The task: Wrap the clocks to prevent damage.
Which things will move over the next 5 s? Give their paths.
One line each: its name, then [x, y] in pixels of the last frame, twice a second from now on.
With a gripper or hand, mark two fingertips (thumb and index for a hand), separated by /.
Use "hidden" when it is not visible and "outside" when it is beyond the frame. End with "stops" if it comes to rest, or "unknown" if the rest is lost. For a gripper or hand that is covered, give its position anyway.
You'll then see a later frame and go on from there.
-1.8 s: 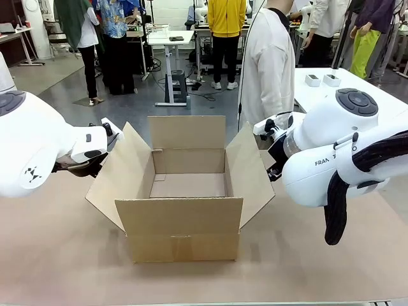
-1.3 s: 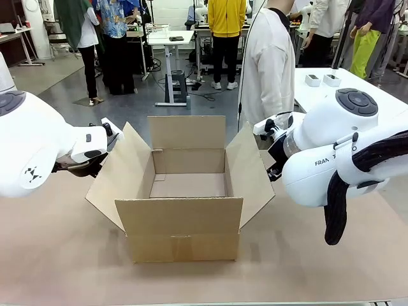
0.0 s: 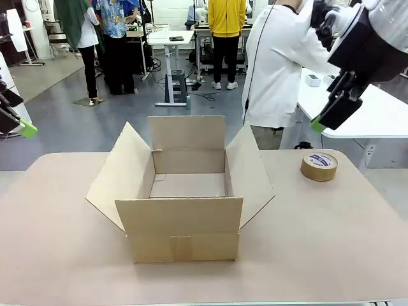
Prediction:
small white clock: [312, 80] hidden hidden hidden hidden hidden [348, 99] [348, 99] [348, 99] [344, 98] [340, 97]
small white clock: [331, 80] [341, 87] [351, 94] [361, 100] hidden hidden [361, 99] [361, 99] [361, 99] hidden hidden
clear bubble wrap: [354, 99] [354, 99] [354, 99] [354, 99] [354, 99] [354, 99] [358, 95] [351, 99] [348, 100] [346, 98] [343, 96]
hand on the left: outside outside outside [380, 103]/[385, 99] [390, 107]/[393, 109] [398, 109]/[402, 114] [394, 104]/[399, 109] [372, 114]/[375, 119] [340, 112]/[338, 119] [342, 104]/[344, 110] [353, 96]/[361, 99]
hand on the right: outside outside outside outside outside [351, 83]/[358, 84] [352, 78]/[359, 73] [327, 84]/[333, 84] [308, 88]/[311, 86] [313, 86]/[318, 84] [323, 83]/[331, 82]
robot's left gripper: [34, 134]/[22, 106] [35, 136]/[23, 108] [26, 121]/[35, 97] [0, 111]/[18, 90] outside/[1, 92] [0, 111]/[5, 105] [2, 109]/[3, 108] [3, 109]/[4, 109] [3, 109]/[3, 108] [36, 93]/[36, 93] [67, 111]/[67, 111]
robot's right gripper: [331, 95]/[315, 128] [331, 94]/[314, 127] [325, 81]/[330, 111] [351, 72]/[361, 94] [357, 76]/[365, 98] [358, 83]/[363, 97] [354, 94]/[358, 103] [359, 100]/[359, 101] [359, 101]/[359, 102] [318, 93]/[318, 94] [261, 99]/[260, 99]

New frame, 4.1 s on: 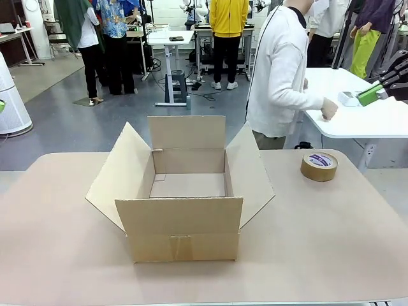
small white clock: [348, 99] [343, 98] [339, 97] [338, 97] hidden hidden [351, 100] hidden hidden hidden hidden
clear bubble wrap: [348, 100] [345, 98] [342, 96] [346, 90] [340, 98] [349, 98] [354, 99] hidden hidden hidden hidden
hand on the left: [333, 111]/[330, 119] [344, 103]/[347, 108] [355, 94]/[364, 97] [354, 93]/[363, 98] [349, 99]/[354, 111] [364, 94]/[373, 97] [349, 89]/[356, 91] outside outside outside outside
hand on the right: [305, 88]/[307, 85] [315, 85]/[320, 84] [326, 83]/[333, 82] [348, 84]/[356, 79] [349, 94]/[358, 93] [344, 91]/[352, 91] outside outside outside outside outside
robot's left gripper: [4, 108]/[4, 108] [48, 90]/[48, 90] [72, 118]/[72, 118] [79, 120]/[79, 120] [93, 117]/[93, 117] [113, 134]/[113, 134] [120, 144]/[120, 144] [117, 154]/[117, 154] [111, 160]/[111, 160] [111, 170]/[111, 170] [113, 181]/[112, 181]
robot's right gripper: [359, 101]/[359, 101] [302, 95]/[301, 95] [259, 101]/[258, 101] [259, 102]/[258, 102] [249, 128]/[248, 128] [240, 131]/[240, 131] [241, 148]/[241, 148] [249, 152]/[248, 152] [260, 157]/[259, 157] [265, 173]/[265, 173] [268, 185]/[268, 185]

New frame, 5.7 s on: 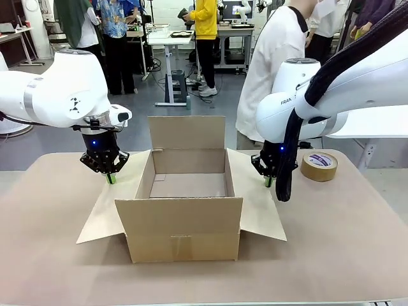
small white clock: hidden hidden [254, 101] [232, 91] [211, 82] [196, 96] [192, 144] [188, 183] stops
small white clock: hidden hidden hidden hidden hidden [197, 111] [193, 158] [189, 196] stops
clear bubble wrap: hidden hidden [257, 101] [234, 95] [212, 88] [197, 104] [192, 151] [189, 189] stops
hand on the left: outside outside [240, 94]/[243, 101] [215, 92]/[224, 103] [189, 91]/[205, 106] [175, 105]/[189, 123] [179, 142]/[179, 163] [183, 172]/[171, 194] outside outside outside
hand on the right: outside outside [266, 91]/[265, 102] [251, 91]/[244, 106] [236, 92]/[224, 110] [223, 110]/[212, 128] [212, 154]/[215, 166] [203, 190]/[217, 196] outside outside outside

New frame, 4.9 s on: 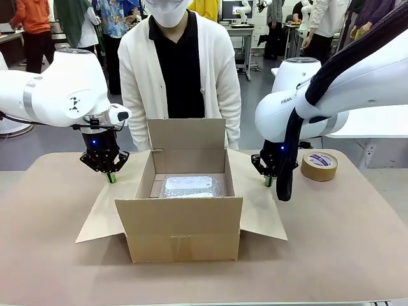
hand on the left: outside outside [154, 143]/[152, 151] [155, 102]/[160, 105] [152, 132]/[157, 140] [149, 162]/[153, 175] [149, 182]/[151, 199] [155, 167]/[155, 181] [161, 144]/[160, 154] outside outside
hand on the right: outside outside [225, 133]/[224, 145] [224, 135]/[224, 145] [212, 140]/[216, 151] [199, 146]/[209, 158] [189, 154]/[204, 168] [189, 175]/[210, 194] [191, 181]/[212, 200] stops
robot's left gripper: [113, 181]/[112, 181] [82, 147]/[82, 147] [45, 145]/[45, 145] [46, 145]/[46, 145] [43, 155]/[43, 155] [39, 154]/[39, 154] [39, 154]/[39, 154] [39, 154]/[39, 154] [39, 154]/[39, 154] [39, 154]/[39, 154] [42, 162]/[42, 162]
robot's right gripper: [268, 185]/[268, 185] [307, 167]/[307, 167] [368, 145]/[367, 145] [375, 173]/[375, 174] [372, 172]/[372, 172] stops

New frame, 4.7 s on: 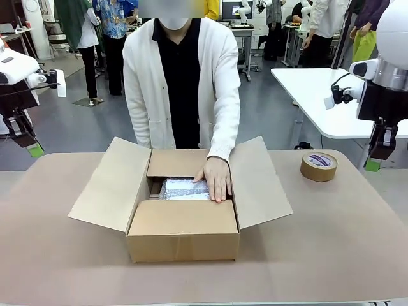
brown cardboard box: [184, 201] [184, 201] [184, 201] [184, 201] [184, 201] [184, 201] [185, 200] [191, 202] [197, 203] stops
hand on the right: [193, 181]/[212, 200] [193, 182]/[212, 200] [194, 182]/[213, 200] [194, 182]/[213, 200] [194, 183]/[213, 200] [194, 186]/[213, 201] [194, 187]/[213, 201] [194, 187]/[213, 201] [194, 187]/[212, 201] [196, 168]/[206, 181] outside
robot's left gripper: [39, 154]/[39, 154] [49, 168]/[49, 168] [51, 167]/[51, 167] [49, 172]/[49, 172] [70, 189]/[70, 189] [103, 186]/[103, 185] [118, 178]/[118, 178] [139, 177]/[139, 177] [152, 179]/[152, 179] [155, 183]/[155, 183] [154, 182]/[154, 182]

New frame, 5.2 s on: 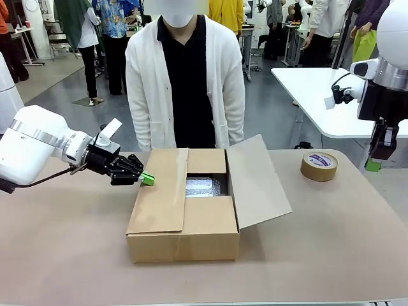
robot's right gripper: [371, 170]/[371, 170] [371, 170]/[371, 170] [371, 170]/[371, 170] [345, 174]/[345, 174] [347, 171]/[347, 171] [328, 171]/[328, 171] [309, 161]/[309, 161] [305, 164]/[305, 164] [288, 177]/[289, 177] [265, 182]/[265, 182] [251, 174]/[251, 174]

